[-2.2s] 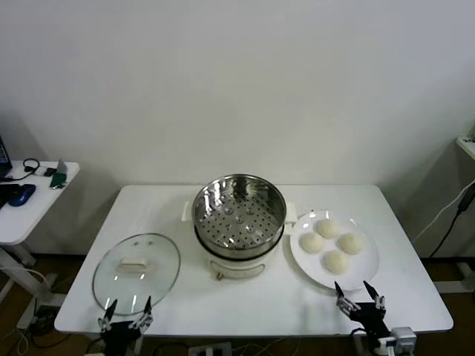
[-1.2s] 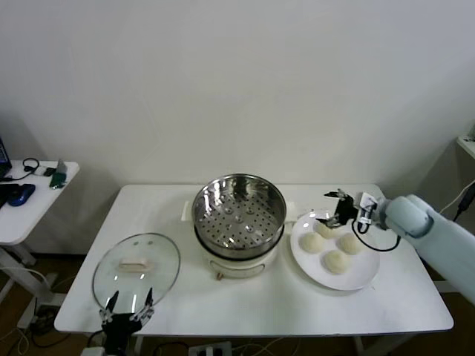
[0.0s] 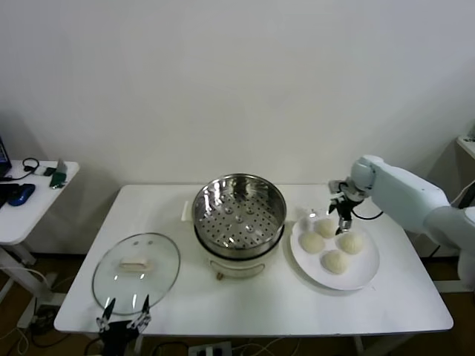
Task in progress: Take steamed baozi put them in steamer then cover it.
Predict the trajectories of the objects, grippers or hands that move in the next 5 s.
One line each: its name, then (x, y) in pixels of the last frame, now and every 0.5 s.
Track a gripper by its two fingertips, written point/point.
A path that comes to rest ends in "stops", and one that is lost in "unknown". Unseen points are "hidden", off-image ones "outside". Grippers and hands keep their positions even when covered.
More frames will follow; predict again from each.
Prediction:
white baozi: (327, 228) (325, 228) (326, 210) (274, 173) (245, 185) (240, 200) stops
robot's left gripper: (114, 298)/(147, 294) (115, 297)/(148, 294) (116, 296)/(148, 293) (114, 292)/(147, 289) (114, 292)/(147, 289) (115, 292)/(148, 289) (117, 291)/(150, 288) (121, 287)/(154, 284) (117, 289)/(150, 286) stops
robot's right gripper: (330, 214)/(336, 236) (328, 218)/(333, 234) (324, 196)/(330, 212) (260, 150)/(278, 164) (236, 184)/(256, 190) (230, 196)/(252, 202) (238, 180)/(263, 190) (312, 184)/(330, 207) (321, 220)/(330, 245) (315, 230)/(319, 250) (315, 232)/(317, 248)

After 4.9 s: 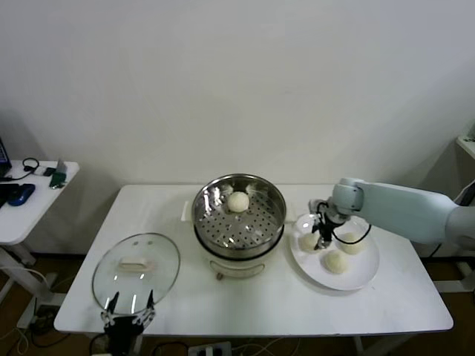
white baozi: (311, 243) (320, 213) (271, 168) (224, 199) (222, 209) (220, 217) stops
white baozi: (336, 261) (336, 261) (336, 261) (336, 261) (336, 261) (336, 261) (336, 261) (336, 261) (336, 261) (335, 256) (330, 234)
robot's left gripper: (118, 293)/(151, 290) (116, 291)/(150, 288) (116, 287)/(150, 285) (111, 286)/(145, 283) (112, 285)/(145, 282) (110, 285)/(144, 281) (111, 281)/(145, 278) stops
robot's right gripper: (314, 233)/(316, 250) (322, 199)/(325, 215) (269, 158)/(272, 177) (226, 189)/(230, 207) (219, 205)/(223, 222) (226, 187)/(232, 213) (310, 194)/(319, 220) (342, 230)/(350, 257) (338, 248)/(345, 274) (333, 251)/(338, 272) (325, 222)/(333, 241)

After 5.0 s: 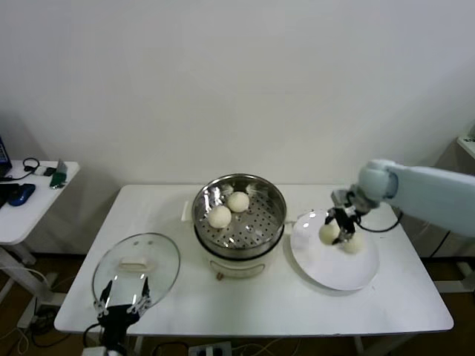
white baozi: (330, 234) (279, 187) (256, 215) (237, 237) stops
white baozi: (351, 243) (351, 243) (351, 243) (351, 243) (351, 243) (351, 243) (351, 243) (350, 243) (349, 238) (322, 223) (279, 203)
robot's left gripper: (111, 281)/(146, 277) (109, 282)/(143, 278) (103, 278)/(138, 274) (104, 278)/(140, 274) (106, 275)/(142, 272) (107, 271)/(142, 268) (103, 275)/(138, 271) (102, 277)/(137, 272) (102, 277)/(138, 273) (105, 272)/(141, 268) (106, 270)/(141, 266)
robot's right gripper: (325, 222)/(333, 241) (268, 183)/(288, 197) (235, 229)/(257, 234) (224, 236)/(250, 241) (256, 194)/(284, 208) (344, 191)/(363, 215) (357, 219)/(369, 243) (349, 229)/(358, 251) (349, 233)/(354, 248) (329, 186)/(334, 202) (268, 172)/(275, 190)

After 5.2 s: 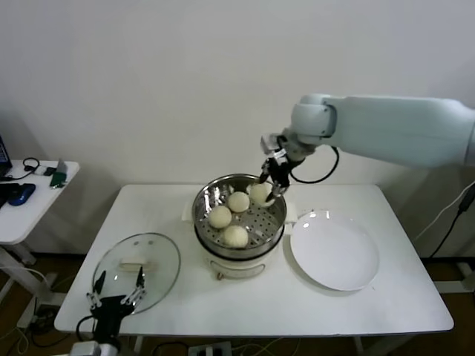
white baozi: (261, 195) (261, 203) (261, 212) (260, 217) stops
robot's left gripper: (104, 271)/(140, 267) (104, 272)/(140, 267) (105, 269)/(141, 265) (110, 263)/(145, 261) (114, 256)/(149, 255) (112, 247)/(147, 251) (106, 241)/(139, 251) (116, 252)/(132, 267) (123, 256)/(132, 272) (126, 249)/(133, 265) (129, 250)/(133, 259)
robot's right gripper: (263, 187)/(269, 204) (262, 205)/(268, 222) (260, 193)/(268, 218) (266, 138)/(258, 164) (327, 132)/(305, 148) (363, 191)/(338, 199) (374, 246)/(347, 250) (382, 259)/(354, 259) (384, 266)/(355, 264) (384, 269)/(355, 267) (385, 271)/(356, 268)

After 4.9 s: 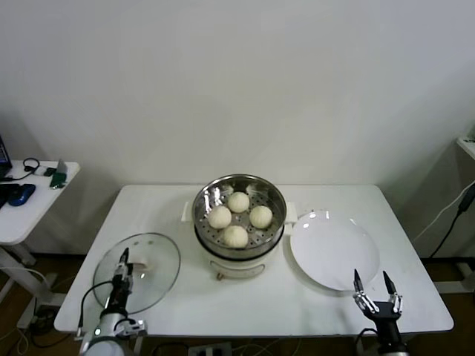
glass lid with white handle: (137, 274) (134, 268) (131, 263) (117, 226) (144, 208) (192, 208) (216, 210) (240, 212) stops
robot's left gripper: (128, 249)/(133, 260) (133, 256)/(133, 258) (127, 247)/(128, 249) (102, 206)/(103, 207) (129, 185)/(130, 187) (187, 183)/(187, 185) (232, 183)/(232, 185) (242, 187)/(242, 189) (238, 189)/(238, 190) stops

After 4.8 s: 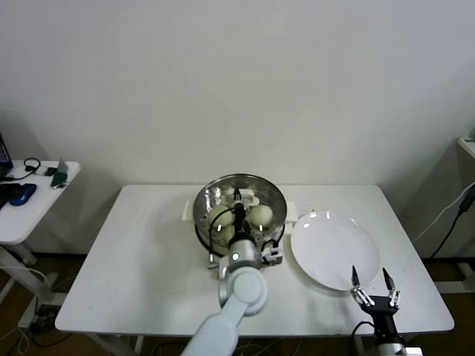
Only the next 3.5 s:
robot's left gripper: (238, 189)/(238, 191) (239, 189)/(239, 191) (238, 188)/(238, 192) (234, 184)/(238, 202) (197, 182)/(216, 203) (123, 207)/(158, 214) (117, 247)/(149, 247) (117, 259)/(148, 257)
robot's right gripper: (384, 267)/(354, 265) (383, 268)/(353, 265) (383, 267)/(352, 264) (382, 265)/(351, 263) (381, 263)/(350, 260) (376, 264)/(346, 262) (377, 268)/(346, 266) (375, 271)/(345, 270)

